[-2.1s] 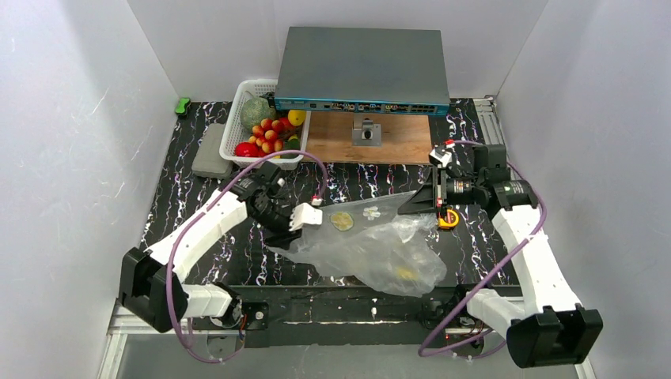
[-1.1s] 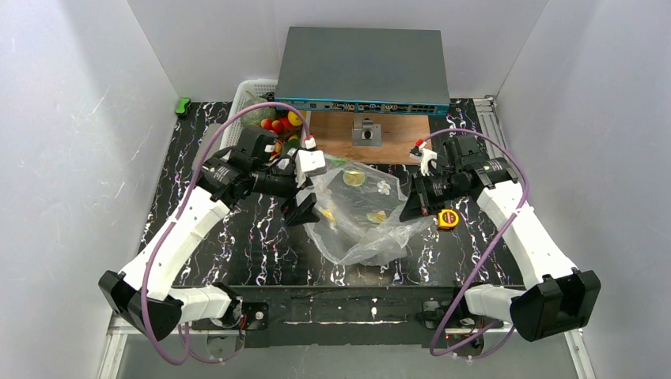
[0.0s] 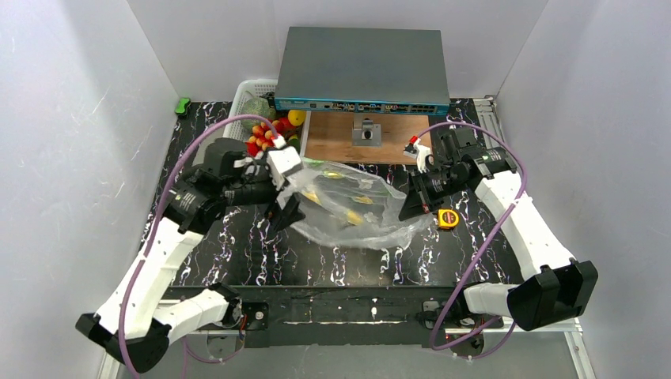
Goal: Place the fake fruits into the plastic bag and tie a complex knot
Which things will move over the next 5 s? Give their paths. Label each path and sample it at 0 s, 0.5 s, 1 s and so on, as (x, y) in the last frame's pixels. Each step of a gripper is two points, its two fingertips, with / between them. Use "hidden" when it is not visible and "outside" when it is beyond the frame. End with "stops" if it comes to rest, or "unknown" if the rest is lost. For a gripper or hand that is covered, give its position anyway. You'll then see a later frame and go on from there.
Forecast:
clear plastic bag: (353, 205) (363, 223) (349, 220) (351, 251) (350, 248) (363, 212) (371, 204) (368, 213) (364, 223) (366, 226) (363, 229)
robot's left gripper: (291, 184)/(307, 215) (321, 216)/(320, 251) (310, 171)/(321, 206) (322, 199)/(333, 232) (326, 221)/(343, 252) (329, 239)/(330, 240) (347, 228)/(348, 228) (352, 231)/(353, 231) (312, 218)/(313, 218) (323, 230)/(324, 230) (326, 223)/(326, 224)
robot's right gripper: (399, 217)/(399, 217) (394, 213)/(394, 213) (397, 219)/(397, 219) (397, 220)/(397, 220) (395, 216)/(395, 216) (395, 214)/(410, 209) (406, 210)/(430, 199) (396, 185)/(417, 174) (424, 205)/(424, 205) (406, 218)/(426, 199) (401, 208)/(418, 190)

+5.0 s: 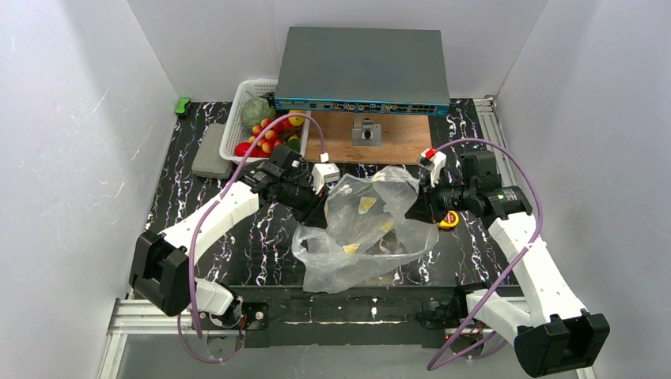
white plastic basket: (266, 124) (266, 124) (266, 124) (266, 124) (261, 142) (254, 171) stops
red-orange lychee cluster: (266, 135) (266, 135) (266, 135) (266, 136) (263, 155) (256, 187) (255, 190) (253, 191) (253, 193) (249, 195) (244, 185)
red pomegranate: (246, 151) (246, 151) (246, 151) (250, 152) (247, 171) (233, 204) stops
green avocado: (290, 149) (290, 149) (290, 149) (290, 149) (288, 169) (281, 203) stops
yellow banana: hidden (281, 150) (281, 150) (281, 151) (278, 168) (269, 202) (269, 202) (268, 202) (268, 202) (268, 201) (269, 196)
green netted melon: (255, 112) (255, 112) (255, 112) (255, 113) (254, 130) (247, 160) (247, 160) hidden hidden hidden hidden
yellow mango: (297, 115) (297, 115) (297, 115) (297, 116) (293, 131) (288, 162) stops
small red apple: (285, 125) (285, 125) (285, 125) (285, 125) (282, 143) (276, 173) (276, 173) hidden hidden hidden (270, 176)
dark grape bunch: (275, 101) (275, 101) (275, 101) (275, 101) (272, 119) (266, 148) (266, 148) (266, 148) (266, 148) (266, 148) hidden
dark purple round fruit: hidden hidden hidden hidden (293, 121) (289, 149) stops
robot's left gripper: (325, 222)/(327, 226) (286, 169)/(305, 191) (233, 154)/(246, 152) (247, 155)/(253, 155) (244, 186)/(249, 186) (233, 195)/(250, 200) (277, 171)/(284, 187) (279, 177)/(282, 192) (281, 177)/(282, 186) (276, 183)/(277, 184) (266, 156)/(266, 158)

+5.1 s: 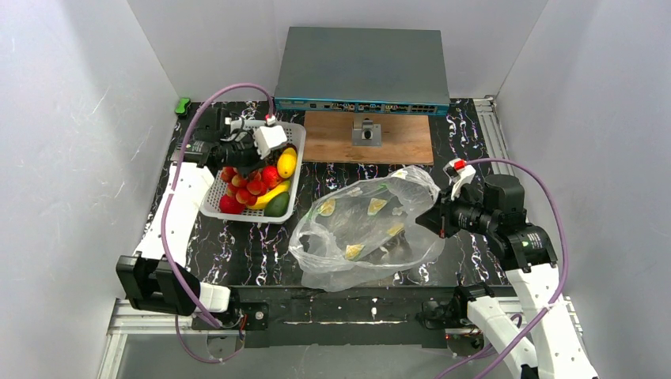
red-orange lychee cluster: (243, 184) (282, 145) (348, 210) (323, 246) (345, 250) stops
red pomegranate: (231, 204) (233, 202) hidden (233, 202) hidden (233, 202) (233, 202) (233, 204) (242, 199) (292, 159) (355, 197)
robot's left gripper: (266, 162)/(267, 164) (302, 113)/(303, 115) (380, 191)/(380, 193) (347, 231)/(346, 233) (373, 187)/(374, 215) (277, 132)/(298, 149) (216, 198)/(243, 202) (220, 202)/(246, 206) (225, 200)/(243, 203) (288, 136)/(301, 154) (363, 202)/(365, 223)
robot's right gripper: (416, 218)/(416, 218) (414, 213)/(414, 213) (413, 208)/(413, 208) stops

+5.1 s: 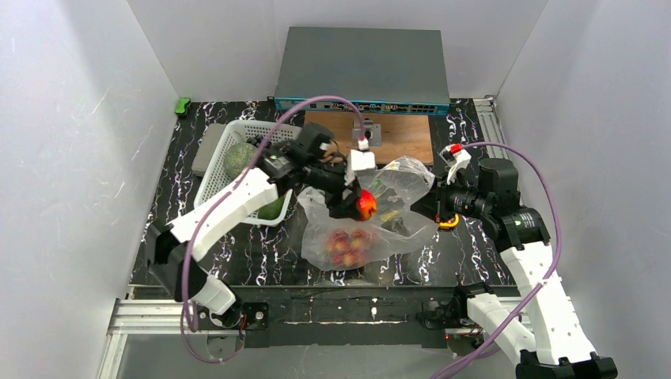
red pomegranate: (364, 205) (381, 223) (390, 235) stops
green avocado: (272, 208) hidden (272, 208) (272, 208) (270, 208) (267, 206) (308, 198) (369, 187) (373, 213) (374, 220) (373, 220)
robot's left gripper: (361, 193)/(362, 214) (377, 206)/(379, 235) (346, 142)/(359, 174) (249, 180)/(268, 191) (259, 203)/(273, 212) (264, 209)/(275, 215) (278, 158)/(288, 169) (367, 194)/(370, 211) (368, 192)/(374, 222) (324, 127)/(341, 156) (253, 183)/(266, 205)

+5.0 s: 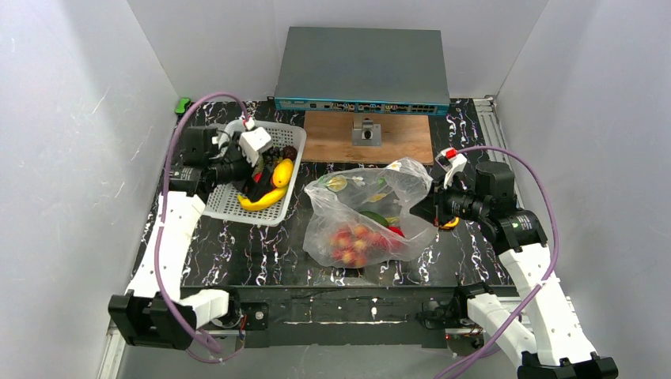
yellow banana: (263, 200) (263, 200) (262, 201) (244, 199) (287, 140) (368, 167) (381, 189) (375, 208) (350, 233) (342, 240) (342, 240)
yellow mango: (282, 173) (282, 172) (283, 172) (279, 179) (271, 181) hidden hidden (268, 179) stops
small red apple: (262, 182) (263, 180) (264, 176) hidden (242, 197) hidden hidden (243, 198) stops
robot's left gripper: (257, 163)/(275, 186) (256, 192)/(264, 213) (255, 203)/(258, 210) (231, 202)/(232, 210) (284, 141)/(286, 151) (376, 179)/(378, 188) (346, 216)/(347, 225) (366, 218)/(368, 227) (341, 203)/(346, 236) (302, 185)/(315, 217) (275, 197)/(298, 208)
robot's right gripper: (410, 209)/(410, 209) (410, 209)/(410, 209) (411, 208)/(411, 208) (412, 208)/(412, 208) (411, 207)/(411, 207) (411, 205)/(411, 205) (411, 205)/(411, 205) (411, 206)/(411, 206) (412, 206)/(412, 206) (409, 200)/(429, 188) (406, 182)/(417, 176)

